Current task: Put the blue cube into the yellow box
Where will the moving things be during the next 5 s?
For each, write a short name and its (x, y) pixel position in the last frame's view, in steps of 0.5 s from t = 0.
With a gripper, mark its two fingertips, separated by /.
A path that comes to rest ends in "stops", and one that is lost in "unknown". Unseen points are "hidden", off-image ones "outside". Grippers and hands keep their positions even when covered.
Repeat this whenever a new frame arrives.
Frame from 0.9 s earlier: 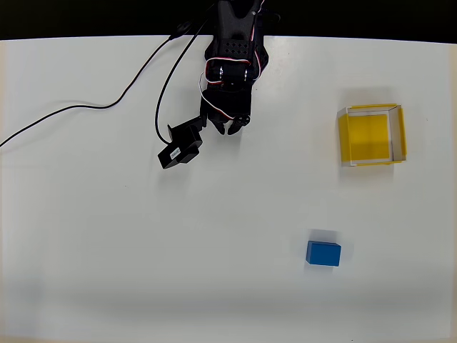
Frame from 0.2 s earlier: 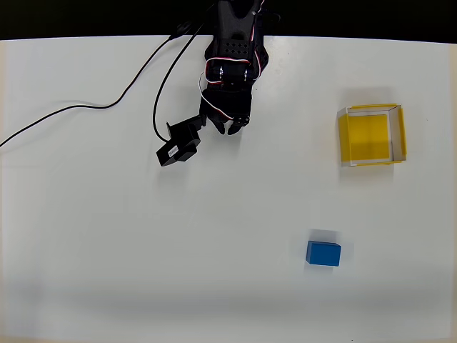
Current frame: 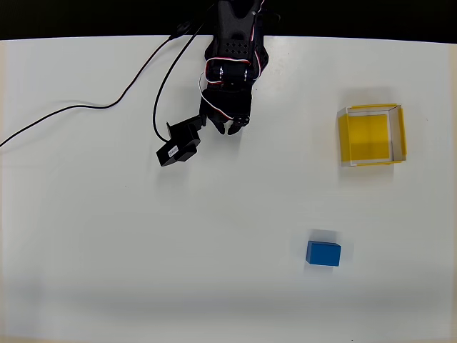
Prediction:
blue cube: (323, 254) (323, 254) (323, 254) (323, 254) (323, 254) (323, 254) (322, 258) (316, 264) (307, 269) (308, 265) (356, 231)
gripper: (224, 132)/(224, 132) (224, 135)/(224, 135) (216, 199)/(244, 198) (243, 271)/(283, 270) (283, 284)/(321, 272) (306, 277)/(339, 260) (307, 273)/(337, 257) (306, 275)/(323, 266) (296, 278)/(313, 270) (300, 275)/(317, 267) (349, 244)/(367, 232)

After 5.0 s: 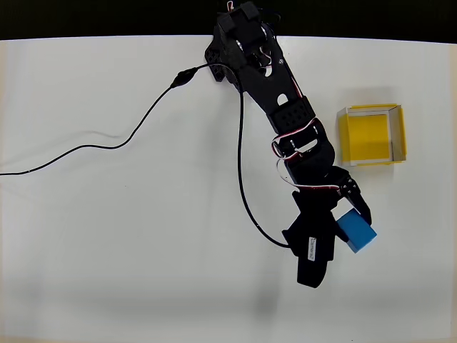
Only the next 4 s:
blue cube: (356, 231) (382, 175) (390, 140) (376, 134) (371, 125) stops
gripper: (349, 244)/(367, 232) (402, 183)/(416, 166) (387, 150)/(401, 134) (368, 148)/(383, 135) (371, 152)/(390, 135) (324, 211)/(334, 206) (250, 189)/(256, 188) (238, 159)/(240, 158) (230, 133)/(231, 133)

